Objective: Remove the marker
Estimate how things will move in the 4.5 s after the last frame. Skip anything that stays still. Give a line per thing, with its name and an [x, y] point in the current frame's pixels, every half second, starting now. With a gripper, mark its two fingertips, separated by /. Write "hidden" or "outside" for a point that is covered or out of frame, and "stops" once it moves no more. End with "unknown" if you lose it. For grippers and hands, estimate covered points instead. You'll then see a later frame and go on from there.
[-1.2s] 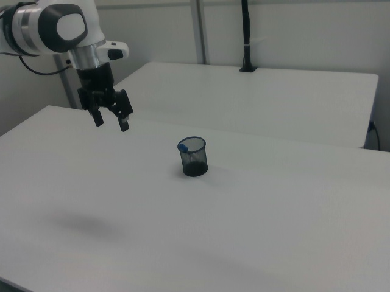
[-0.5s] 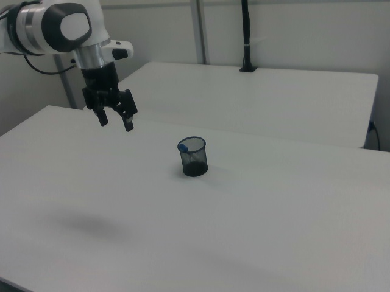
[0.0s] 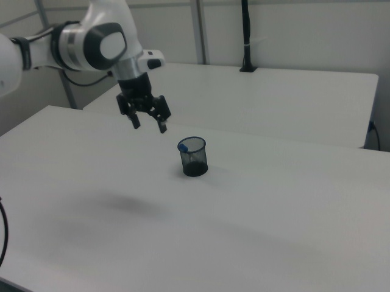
white marker with blue cap: [191, 156] [191, 156] [191, 156] [191, 156] [190, 155] [190, 132] [169, 138] [153, 151] [146, 160] [140, 169]
gripper: [164, 131]/[139, 128] [192, 142]/[173, 138] [195, 148]/[182, 145] [191, 148]/[183, 146] [186, 148]/[182, 147] [188, 133]/[184, 132] [168, 125]/[164, 124] [133, 150]/[128, 150] [120, 171]/[115, 170] [146, 156]/[139, 154]

